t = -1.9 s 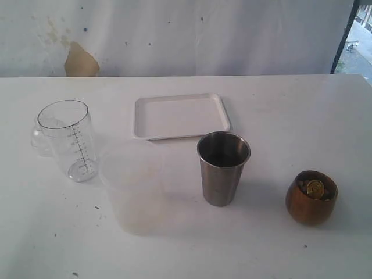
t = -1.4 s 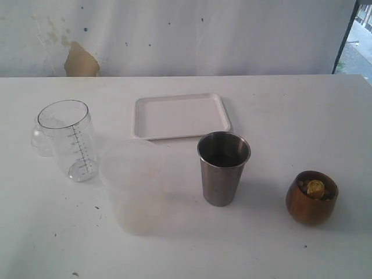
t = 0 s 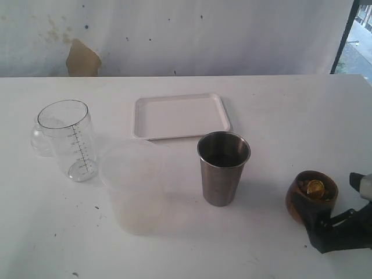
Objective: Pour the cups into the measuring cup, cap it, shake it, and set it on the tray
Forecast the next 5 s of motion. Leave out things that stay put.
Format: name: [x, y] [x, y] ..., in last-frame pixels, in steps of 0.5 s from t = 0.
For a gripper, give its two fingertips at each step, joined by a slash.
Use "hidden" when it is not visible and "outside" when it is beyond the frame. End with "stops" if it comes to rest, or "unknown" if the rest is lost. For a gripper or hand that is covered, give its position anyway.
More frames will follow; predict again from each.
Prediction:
brown wooden cup: [312, 198] [312, 198] [312, 198] [310, 195] [308, 193] [307, 192] [306, 192] [305, 191] [298, 174] [296, 173] [293, 171]
gold coins and brown pieces: [313, 191] [313, 191] [313, 191] [311, 189] [309, 188] [308, 188] [307, 188] [306, 187] [299, 171] [297, 169] [295, 168]
robot's right gripper: [293, 197]/[347, 176] [293, 208]/[345, 192] [285, 204]/[332, 189] [279, 194]/[323, 179] [277, 192]/[321, 177] [276, 190]/[320, 173] [276, 198]/[321, 178] [270, 199]/[311, 179] [267, 172]/[307, 158] [259, 180]/[297, 164] [254, 184]/[290, 168]

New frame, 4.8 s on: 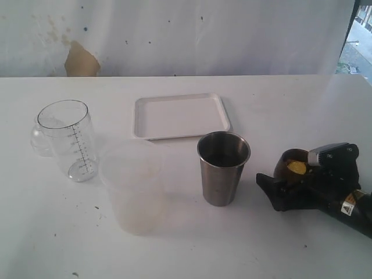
brown wooden cup: [295, 173] [291, 170] [292, 169] [291, 159] [302, 120] [304, 73] [268, 56] [195, 73] [173, 83] [182, 80] [158, 24]
gold coins and brown pieces: [296, 169] [293, 167] [294, 165] [293, 157] [305, 118] [307, 71] [271, 54] [197, 71] [174, 81] [182, 78] [159, 21]
robot's right gripper: [257, 180]/[294, 164] [258, 176]/[295, 164] [262, 174]/[296, 163] [265, 167]/[294, 157] [271, 131]/[302, 120] [256, 72]/[293, 58] [249, 74]/[287, 60] [162, 100]/[192, 80] [141, 119]/[169, 96] [160, 104]/[191, 82] [130, 49]/[165, 37]

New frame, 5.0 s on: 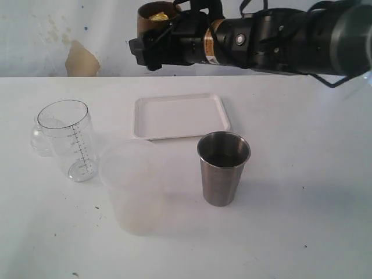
brown wooden cup: [158, 24] [102, 40] [94, 55] [86, 69] [88, 68] [84, 67] [78, 67] [77, 66] [74, 67] [71, 69] [68, 70]
gold coins and brown pieces: [159, 21] [102, 36] [94, 51] [83, 67] hidden hidden hidden hidden hidden hidden hidden
robot's right gripper: [130, 49]/[165, 37] [82, 60]/[117, 45] [79, 74]/[110, 55] [77, 88]/[99, 58] [86, 86]/[102, 52] [84, 83]/[93, 45] [74, 82]/[77, 42] [79, 84]/[79, 44] [84, 84]/[75, 44] [86, 84]/[74, 45] [87, 83]/[71, 45]

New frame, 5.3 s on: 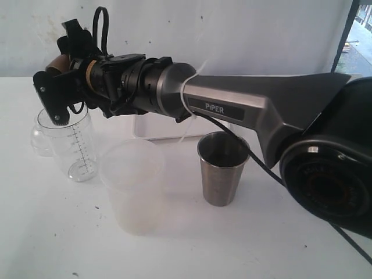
brown wooden cup: [66, 71] [65, 72] [63, 72] [62, 73] [60, 76] [58, 78] [53, 78] [44, 53] hidden hidden hidden
robot's right gripper: [84, 84]/[66, 46] [85, 82]/[64, 46] [91, 77]/[67, 42] [88, 77]/[61, 44] [85, 76]/[54, 45] [81, 73]/[42, 49] [81, 72]/[42, 47] [58, 70]/[44, 26] outside [5, 119]/outside outside/[6, 13]

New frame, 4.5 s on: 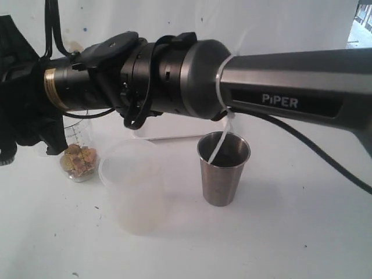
brown wooden cup: hidden hidden hidden [299, 58] [289, 97] [284, 108] [278, 119] [271, 127] stops
robot's right gripper: [5, 119]/outside outside/[6, 13] [161, 8]/outside [267, 74]/[302, 64] [264, 108]/[292, 98] [255, 123]/[280, 112] [252, 129]/[282, 117] [244, 131]/[274, 118] [245, 93]/[277, 80] [235, 92]/[265, 73] [229, 127]/[253, 100]

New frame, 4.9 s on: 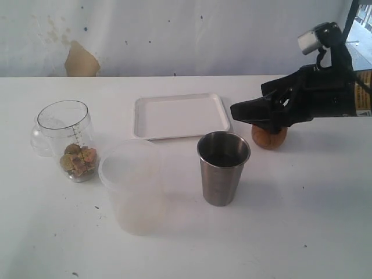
stainless steel cup: [223, 167] [223, 167] [223, 167] [223, 167] [223, 165] [223, 164] [223, 164] [222, 164] [220, 163] stops
robot's right gripper: [232, 113]/[259, 91] [224, 162]/[243, 122] [224, 175]/[246, 139] [215, 184]/[237, 151] [211, 180]/[237, 152] [198, 184]/[223, 152] [198, 180]/[223, 149] [198, 181]/[223, 148] [193, 179]/[219, 146] [197, 175]/[216, 149] [198, 175]/[216, 149]

